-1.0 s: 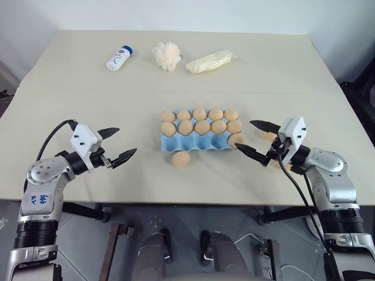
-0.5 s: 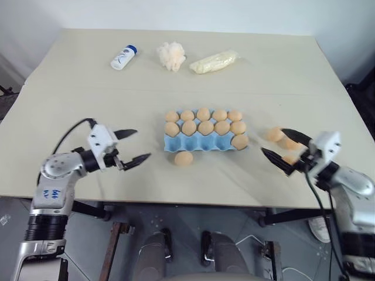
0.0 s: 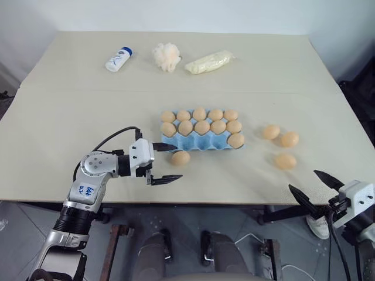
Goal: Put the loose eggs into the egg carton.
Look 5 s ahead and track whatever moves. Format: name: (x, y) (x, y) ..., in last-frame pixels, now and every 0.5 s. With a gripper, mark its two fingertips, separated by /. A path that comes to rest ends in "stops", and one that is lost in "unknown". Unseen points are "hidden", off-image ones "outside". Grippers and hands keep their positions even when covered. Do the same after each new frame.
brown egg: (285, 161) (287, 163) (270, 150) (227, 133) (224, 142) (221, 141) (218, 140) (216, 140) (213, 139) stops
brown egg: (289, 139) (291, 140) (287, 138) (291, 139) hidden hidden hidden (285, 136) (282, 135) (204, 125) (198, 136)
brown egg: (271, 132) (272, 133) (269, 131) (272, 132) (274, 134) (271, 132) (268, 131) (267, 130) (264, 129) stops
brown egg: (180, 158) (182, 159) (179, 158) (180, 160) (185, 160) (182, 159) (179, 158) (178, 158) (176, 158) stops
left gripper: (178, 148)/(183, 176) (173, 147)/(179, 175) (157, 140)/(166, 167) (155, 141)/(165, 167) (161, 139)/(171, 165) (163, 139)/(173, 165) (164, 138)/(174, 164) (165, 139)/(175, 164) (160, 138)/(171, 163) (152, 139)/(164, 163) (149, 139)/(162, 162)
right gripper: (313, 170)/(289, 184) (284, 147)/(265, 160) (258, 139)/(250, 148) (219, 122)/(209, 133) (257, 119)/(237, 138) (269, 122)/(249, 138) (281, 126)/(260, 138) (291, 130)/(269, 139) (289, 129)/(267, 138) (210, 119)/(193, 132) (216, 118)/(201, 138)

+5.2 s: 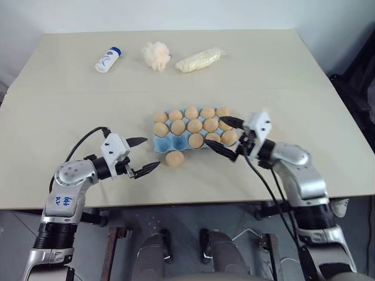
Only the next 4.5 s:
brown egg: (264, 128) (264, 127) (263, 127) (260, 126) (197, 136) (173, 140) (175, 141) (178, 142) stops
brown egg: (175, 159) (175, 158) (174, 158) (172, 158) (170, 159) (169, 159) (170, 158) (173, 159) (178, 162) (165, 163)
left gripper: (148, 139)/(161, 162) (154, 138)/(166, 161) (156, 137)/(168, 160) (152, 136)/(166, 159) (133, 139)/(150, 159) (124, 147)/(141, 166) (121, 159)/(137, 178) (152, 158)/(169, 174) (173, 155)/(188, 166) (165, 154)/(177, 165)
right gripper: (219, 118)/(204, 140) (245, 122)/(229, 138) (255, 119)/(238, 131) (259, 119)/(246, 126) (192, 127)/(184, 140) (183, 135)/(177, 156) (212, 143)/(207, 171) (218, 143)/(214, 172) stops

